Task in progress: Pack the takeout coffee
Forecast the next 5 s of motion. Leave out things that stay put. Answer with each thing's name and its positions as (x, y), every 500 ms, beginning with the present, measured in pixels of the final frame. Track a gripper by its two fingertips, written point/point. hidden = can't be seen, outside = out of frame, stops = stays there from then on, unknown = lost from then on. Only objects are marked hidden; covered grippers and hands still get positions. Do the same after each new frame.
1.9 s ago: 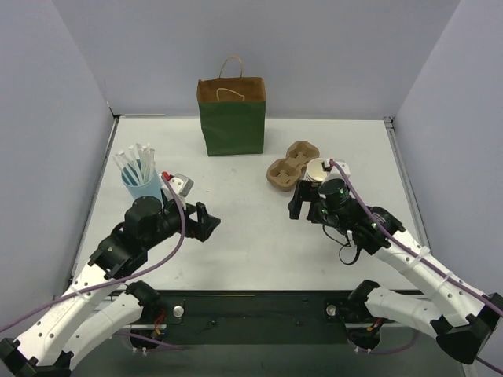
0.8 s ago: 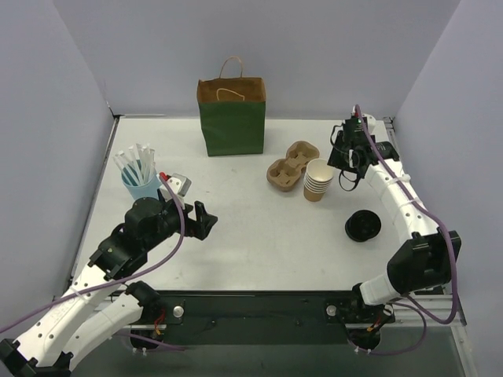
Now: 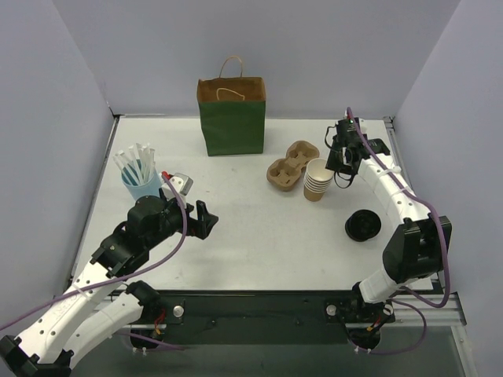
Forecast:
brown paper cup: (317, 176) (317, 176) (317, 175) (319, 174) (323, 170) (312, 167) (282, 172) (240, 226) (242, 230) stops
robot's left gripper: (193, 207)/(218, 217) (193, 207)/(218, 217) (193, 207)/(218, 217) (193, 207)/(218, 217) (193, 208)/(218, 218) (192, 207)/(216, 217) (170, 202)/(198, 207) (157, 200)/(186, 204) stops
robot's right gripper: (332, 168)/(336, 169) (332, 168)/(336, 169) (332, 170)/(334, 170) (334, 169)/(334, 169) (339, 166)/(339, 166) (343, 153)/(343, 153) (296, 167)/(296, 167) (253, 218)/(253, 218) (255, 224)/(255, 224) (258, 219)/(263, 218) (327, 203)/(336, 206)

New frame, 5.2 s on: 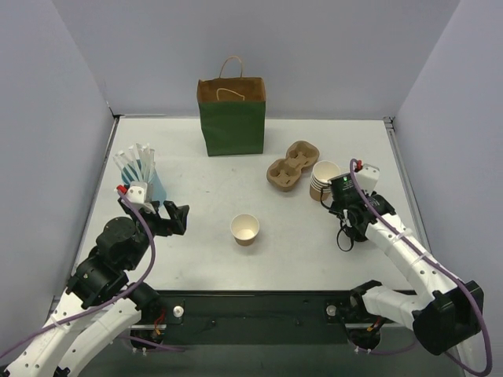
black cup lid: (364, 225) (364, 225) (364, 225) (364, 225) (357, 221) (307, 203) (263, 206) (253, 208) (253, 210) (254, 214) (251, 214)
robot's left gripper: (159, 202)/(188, 205) (160, 202)/(189, 206) (161, 202)/(190, 206) (161, 202)/(190, 206) (161, 202)/(190, 206) (169, 204)/(196, 212) (204, 206)/(222, 219) (232, 198)/(240, 207) (238, 201)/(242, 206) (243, 205)/(245, 207) (245, 210)/(246, 211)
robot's right gripper: (341, 208)/(352, 213) (347, 212)/(357, 216) (348, 216)/(355, 218) (350, 217)/(353, 218) (352, 215)/(354, 216) (300, 201)/(301, 201) (264, 205)/(264, 206) (259, 206)/(258, 206) (259, 208)/(258, 208) (258, 213)/(258, 213) (256, 214)/(255, 214)

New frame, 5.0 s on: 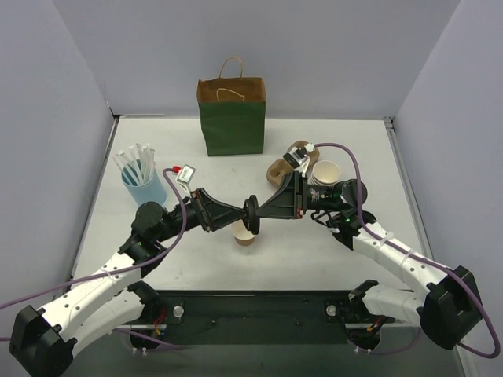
black cup lid: (251, 214) (248, 213) (235, 207) (230, 219) (236, 221) (243, 222) stops
robot's left gripper: (245, 210)/(246, 211) (243, 212)/(243, 212) (225, 203)/(225, 203) (217, 213)/(217, 213) (230, 214)/(230, 214) (231, 215)/(231, 215) (233, 217)/(233, 217) (233, 218)/(233, 218) (232, 218)/(235, 219) (229, 216)/(240, 218) (222, 218)/(234, 219)
robot's right gripper: (256, 214)/(255, 214) (256, 214)/(254, 215) (266, 209)/(275, 210) (285, 224)/(305, 223) (289, 223)/(309, 222) (286, 224)/(306, 222) (285, 224)/(305, 223) (285, 225)/(305, 223) (284, 225)/(305, 224) (277, 221)/(296, 221) (254, 220)/(270, 221)

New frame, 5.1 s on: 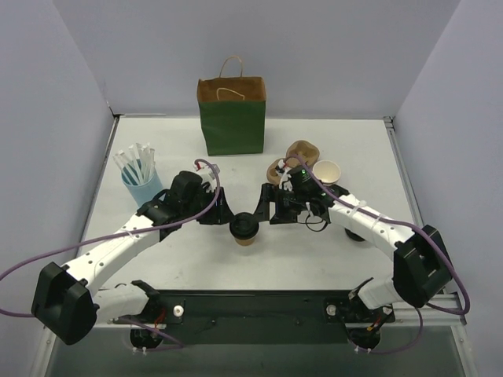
robot's right gripper: (253, 220)/(269, 222) (251, 222)/(262, 223) (251, 223)/(257, 223) (247, 224)/(252, 224) (247, 222)/(256, 223) (246, 218)/(256, 220) (248, 227)/(254, 229) (250, 228)/(254, 229) (251, 226)/(255, 227) (260, 218)/(265, 221) (257, 218)/(261, 220)

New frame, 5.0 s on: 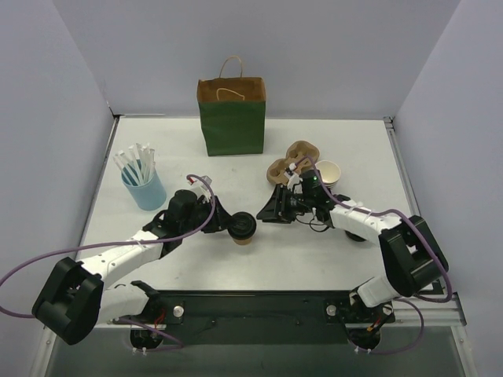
brown paper cup: (242, 229) (241, 228) (241, 228) (241, 228) (241, 228) (241, 228) (254, 226) (277, 222) (299, 224) (320, 228) (331, 231)
black cup lid: (242, 225) (241, 224) (241, 224) (241, 224) (241, 224) (241, 224) (254, 222) (277, 218) (300, 219) (321, 223) (333, 227)
robot's left gripper: (228, 222)/(236, 221) (227, 221)/(236, 220) (228, 220)/(236, 219) (225, 220)/(236, 219) (204, 200)/(223, 198) (166, 215)/(189, 211) (159, 217)/(181, 213) (159, 217)/(181, 213) (160, 218)/(182, 214) stops
robot's right gripper: (257, 218)/(261, 220) (255, 221)/(257, 222) (255, 221)/(257, 222) (259, 218)/(269, 221) (246, 215)/(268, 212) (231, 226)/(254, 217) (231, 229)/(251, 220) (254, 221)/(276, 217) (304, 215)/(327, 220) (313, 217)/(341, 223) (322, 220)/(348, 227)

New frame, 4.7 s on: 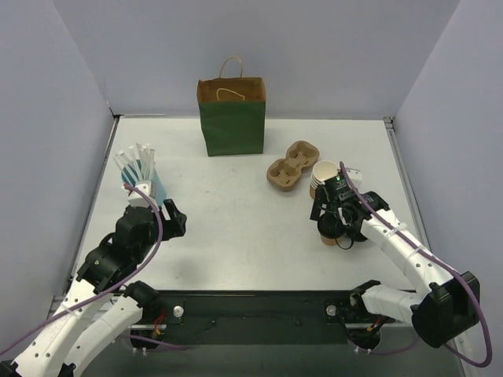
green paper bag: (232, 115) (232, 115) (232, 115) (232, 115) (232, 116) (233, 116) (232, 116) (230, 121) (227, 149) (226, 183) (230, 191)
robot's left gripper: (162, 218)/(186, 216) (162, 218)/(185, 215) (173, 170)/(193, 165) (182, 110)/(197, 103) (193, 92)/(203, 86) (190, 96)/(200, 91) (191, 94)/(200, 91) (200, 100)/(200, 100) (195, 121)/(195, 121) (204, 147)/(204, 147) (181, 138)/(201, 142)
robot's right gripper: (318, 217)/(345, 223) (322, 218)/(349, 225) (308, 209)/(334, 210) (298, 214)/(324, 212) (292, 216)/(317, 212) (292, 215)/(317, 211) (291, 214)/(316, 210) (291, 214)/(317, 210) (296, 206)/(322, 202) (298, 204)/(325, 200) (302, 189)/(329, 191)

